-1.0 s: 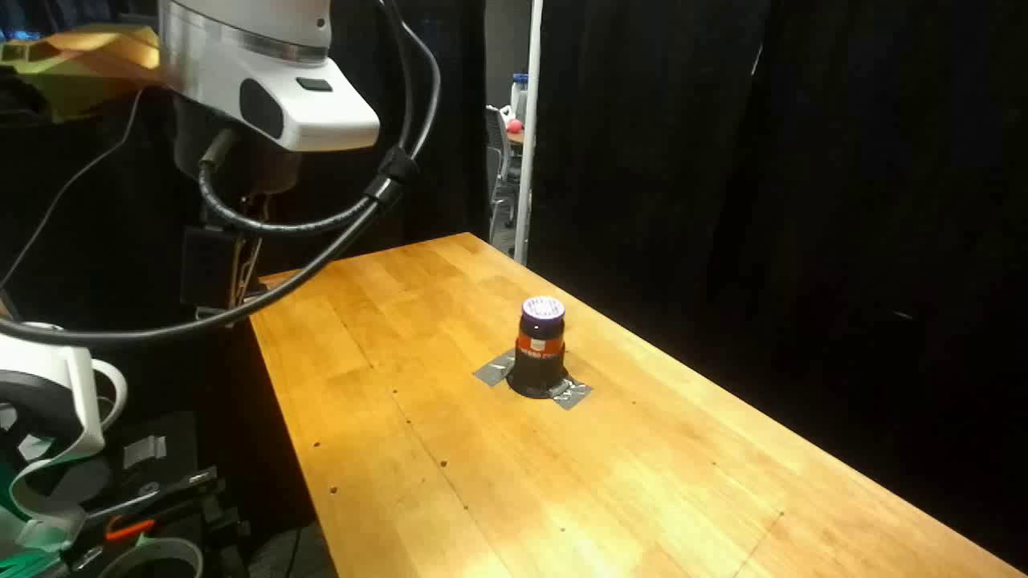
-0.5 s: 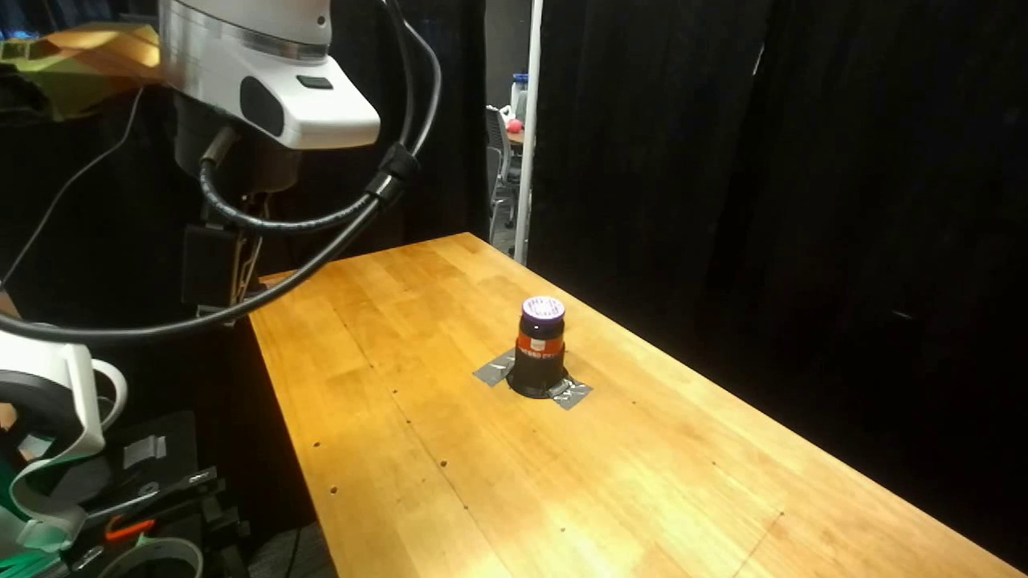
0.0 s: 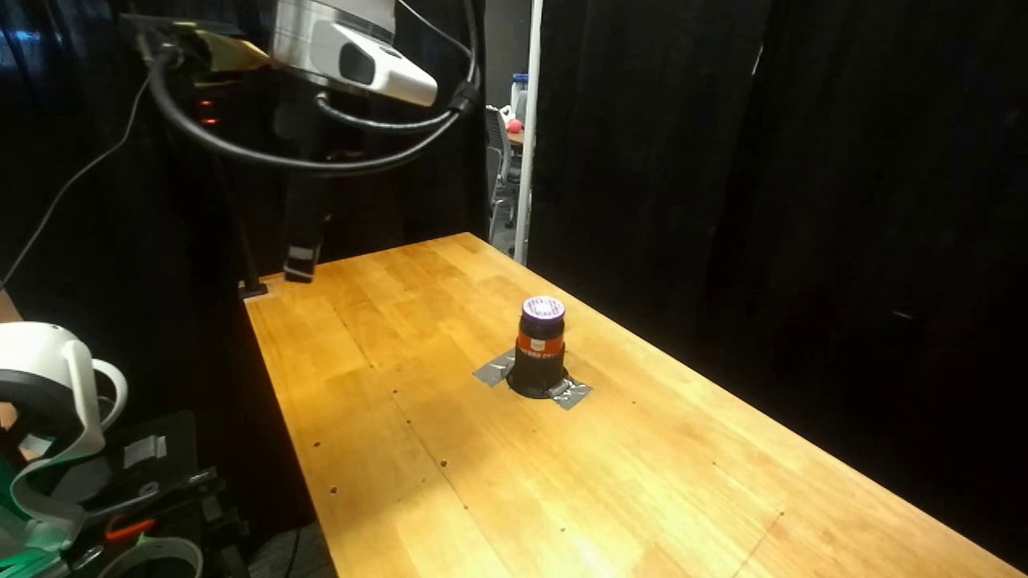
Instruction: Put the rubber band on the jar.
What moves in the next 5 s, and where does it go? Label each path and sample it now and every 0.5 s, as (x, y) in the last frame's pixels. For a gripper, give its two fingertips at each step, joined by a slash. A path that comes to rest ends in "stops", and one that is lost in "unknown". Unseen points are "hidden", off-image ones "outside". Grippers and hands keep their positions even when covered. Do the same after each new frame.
thin tan rubber band: (300, 258) (430, 250) (514, 276) (554, 304) (562, 314) (553, 320) (544, 325) (536, 331) (527, 336) stops
gripper: (301, 281)/(309, 246) (446, 259)/(434, 235) (528, 294)/(511, 268) (571, 327)/(552, 301) (558, 337)/(539, 312) (550, 336)/(531, 311) (550, 344)/(532, 317) (536, 346)/(520, 316) (517, 362)/(504, 328) (510, 370)/(502, 334) (498, 364)/(495, 349)

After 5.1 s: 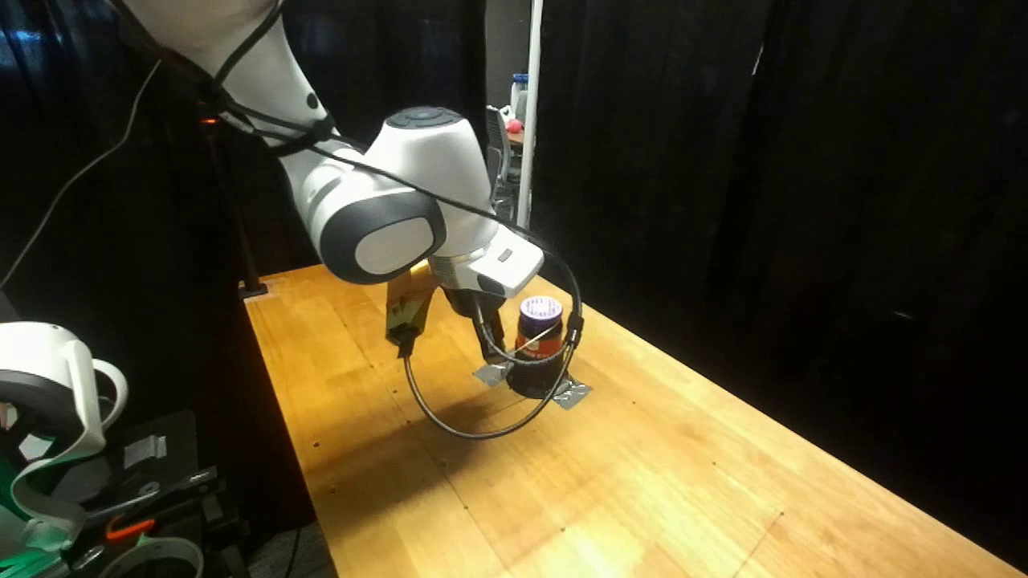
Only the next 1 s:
gripper: (498, 362)/(496, 354) (501, 347)/(499, 343) (497, 333)/(495, 330)

